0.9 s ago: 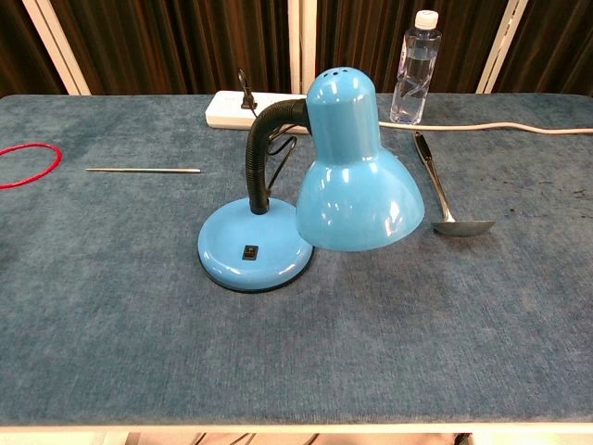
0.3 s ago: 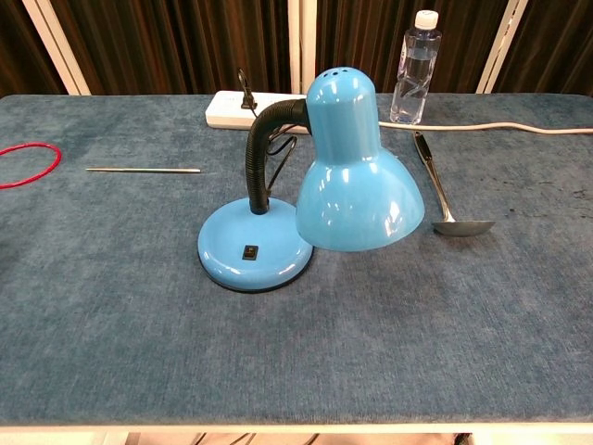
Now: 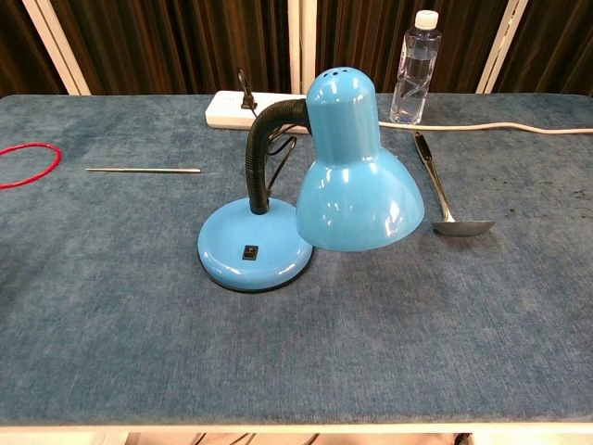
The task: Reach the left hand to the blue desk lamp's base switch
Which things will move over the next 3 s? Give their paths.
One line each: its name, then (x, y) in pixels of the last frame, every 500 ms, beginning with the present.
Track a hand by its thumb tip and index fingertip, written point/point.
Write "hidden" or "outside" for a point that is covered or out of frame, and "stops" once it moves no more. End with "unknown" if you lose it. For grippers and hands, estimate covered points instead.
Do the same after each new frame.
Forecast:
white and black robot hand: outside (44, 273)/(110, 185) (138, 294)/(205, 221) (165, 312)/(236, 243) (178, 316)/(251, 250) (181, 317)/(253, 253) (180, 307)/(249, 240)

